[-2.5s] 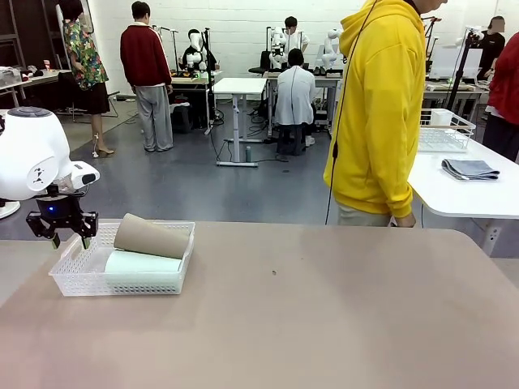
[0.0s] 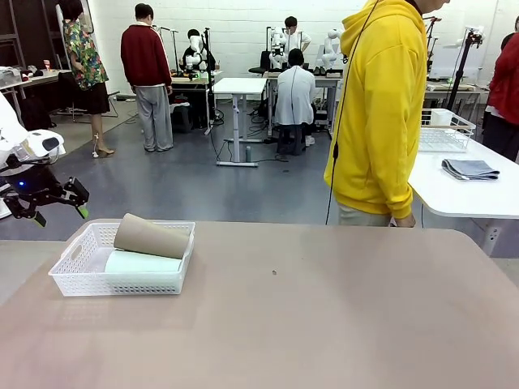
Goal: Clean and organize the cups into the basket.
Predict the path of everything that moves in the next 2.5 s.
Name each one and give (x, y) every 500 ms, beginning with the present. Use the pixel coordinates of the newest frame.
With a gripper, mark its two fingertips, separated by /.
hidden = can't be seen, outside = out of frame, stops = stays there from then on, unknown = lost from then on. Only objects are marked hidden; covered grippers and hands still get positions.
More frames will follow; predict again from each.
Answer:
robot's left gripper: (83, 216)/(46, 225) (56, 192)/(29, 211) outside outside stops

